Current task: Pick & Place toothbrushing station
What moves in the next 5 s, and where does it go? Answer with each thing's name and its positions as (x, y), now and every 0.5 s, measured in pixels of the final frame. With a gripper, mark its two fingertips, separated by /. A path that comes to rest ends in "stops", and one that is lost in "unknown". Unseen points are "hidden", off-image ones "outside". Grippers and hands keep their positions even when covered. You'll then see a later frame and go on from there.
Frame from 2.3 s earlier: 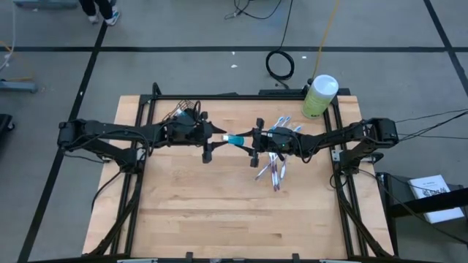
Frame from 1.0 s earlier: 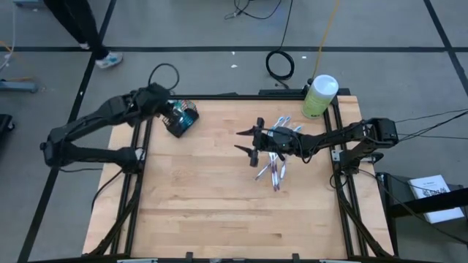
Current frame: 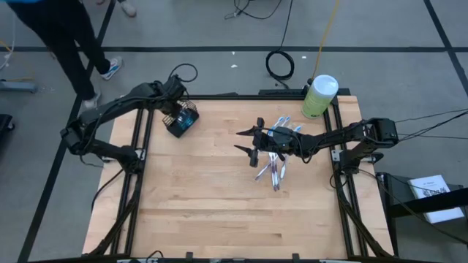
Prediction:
gray and white toothbrush: (285, 163) (285, 163) (285, 163) (285, 163) (285, 163) (285, 163) (285, 163) (285, 163) (285, 163) (286, 157) (273, 144)
robot's left gripper: (174, 109)/(177, 111) (176, 113)/(180, 115) (176, 112)/(179, 114) (174, 111)/(180, 115) (169, 100)/(176, 105) (162, 109)/(165, 117) (169, 126)/(170, 135) (175, 128)/(175, 137) (175, 128)/(176, 136) (175, 124)/(175, 133) (180, 122)/(180, 130)
robot's right gripper: (234, 144)/(236, 134) (234, 144)/(236, 134) (234, 145)/(237, 134) (234, 145)/(237, 134) (236, 145)/(238, 135) (266, 149)/(270, 141) (287, 146)/(294, 142) (285, 146)/(292, 143) (285, 147)/(291, 144) (282, 143)/(283, 142) (263, 130)/(264, 130)

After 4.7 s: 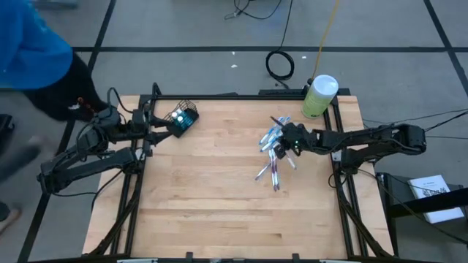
gray and white toothbrush: (287, 154) (263, 137) (261, 144) (261, 146) (261, 147) (261, 147) (261, 147) (261, 148) (261, 148) (260, 146) (252, 135)
robot's left gripper: (175, 122)/(175, 131) (190, 121)/(190, 130) (222, 138)/(221, 146) (245, 148)/(243, 157) (263, 146)/(262, 156) (260, 147)/(260, 157) (258, 138)/(259, 148) (259, 138)/(259, 148) (261, 140)/(261, 150) (262, 138)/(262, 145) (256, 133)/(256, 133)
robot's right gripper: (276, 138)/(277, 137) (258, 131)/(258, 130) (257, 140)/(257, 139) stops

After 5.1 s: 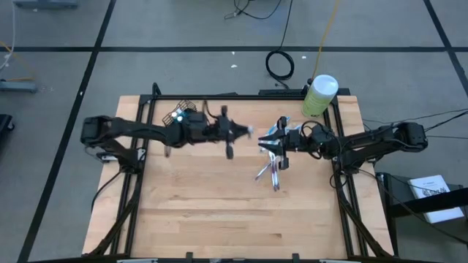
gray and white toothbrush: (250, 132) (196, 97) (181, 93) (181, 97) (184, 102) (182, 102) (183, 101) stops
robot's left gripper: (251, 127)/(251, 127) (196, 91)/(196, 91) (178, 86)/(178, 86) (182, 93)/(182, 93) (186, 95)/(186, 95) (180, 91)/(185, 93) (174, 86)/(184, 90) (174, 90)/(184, 94) (180, 92)/(189, 97) (188, 98)/(196, 104) (189, 99)/(197, 105)
robot's right gripper: (258, 144)/(258, 140) (258, 145)/(258, 140) (259, 145)/(258, 140) (259, 145)/(258, 140) (258, 145)/(258, 140) (258, 145)/(258, 140) (258, 146)/(258, 140) (258, 146)/(258, 140) (264, 160)/(267, 151) (273, 160)/(278, 155) (273, 161)/(278, 157)

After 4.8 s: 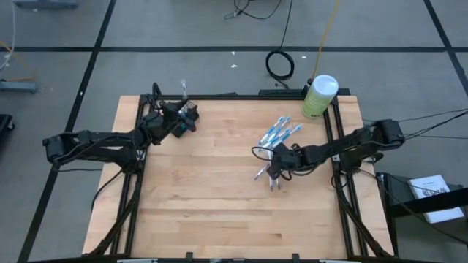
purple and white toothbrush: (276, 170) (279, 169) (271, 160) (258, 150) (255, 148) (256, 148) (256, 148) (248, 142) (214, 112) (191, 96) (181, 100)
purple and white toothbrush: (271, 171) (271, 172) (265, 179) stops
robot's left gripper: (189, 99)/(197, 105) (189, 99)/(197, 105) (191, 101)/(199, 107) (206, 117)/(210, 126) (230, 130)/(232, 143) (247, 136)/(248, 149) (248, 136)/(249, 144) (246, 133)/(246, 134) (215, 101)/(215, 102) (181, 83)/(181, 84) (176, 89)/(176, 89)
robot's right gripper: (273, 162)/(278, 158) (274, 161)/(277, 158) (265, 154)/(265, 153) (247, 144)/(247, 143) (244, 142)/(245, 142) (244, 142)/(244, 141) (244, 142)/(244, 141) (244, 143)/(245, 140) stops

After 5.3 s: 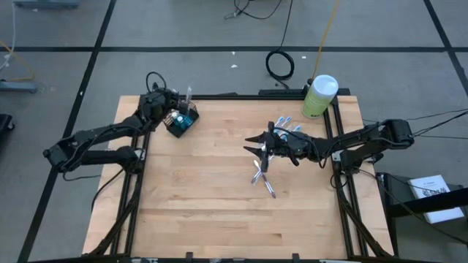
purple and white toothbrush: (265, 179) (265, 179) (265, 179) (265, 179) (265, 179) (268, 177) (275, 174) (277, 173) (274, 173) (268, 168) (258, 148)
robot's left gripper: (177, 92)/(178, 92) (177, 95)/(181, 96) (174, 89)/(183, 92) (182, 93)/(189, 99) (187, 98)/(194, 103) (189, 99)/(196, 105) (189, 99)/(196, 104) (189, 99)/(196, 104) (189, 99)/(196, 104) (191, 98)/(197, 104) (204, 109)/(207, 118)
robot's right gripper: (244, 146)/(245, 140) (244, 146)/(245, 140) (244, 147)/(245, 140) (253, 166)/(254, 160) (260, 176)/(262, 170) (260, 180)/(262, 175) (262, 178)/(262, 174) (272, 175)/(273, 169) (270, 174)/(271, 170) (263, 169)/(263, 167) (249, 145)/(249, 143)

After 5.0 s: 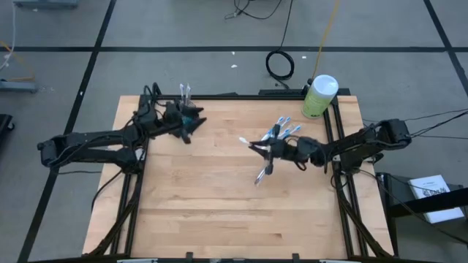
purple and white toothbrush: (258, 148) (259, 148) (258, 148) (257, 148) (257, 148) (253, 145) (234, 130) (214, 115) (198, 107) (184, 102) (183, 103)
robot's left gripper: (204, 109)/(207, 118) (221, 128)/(222, 138) (246, 137)/(247, 148) (254, 140)/(254, 152) (254, 141)/(254, 151) (254, 145)/(254, 146) (246, 134)/(246, 135) (220, 112)/(220, 112) (192, 92)/(192, 92) (187, 92)/(187, 92) (188, 96)/(189, 96)
robot's right gripper: (249, 145)/(249, 143) (249, 145)/(249, 143) (249, 145)/(249, 143) (248, 146)/(249, 144) (248, 146)/(249, 144) (248, 146)/(249, 144) (248, 148)/(248, 142) (261, 144)/(262, 138) (273, 140)/(275, 134) stops

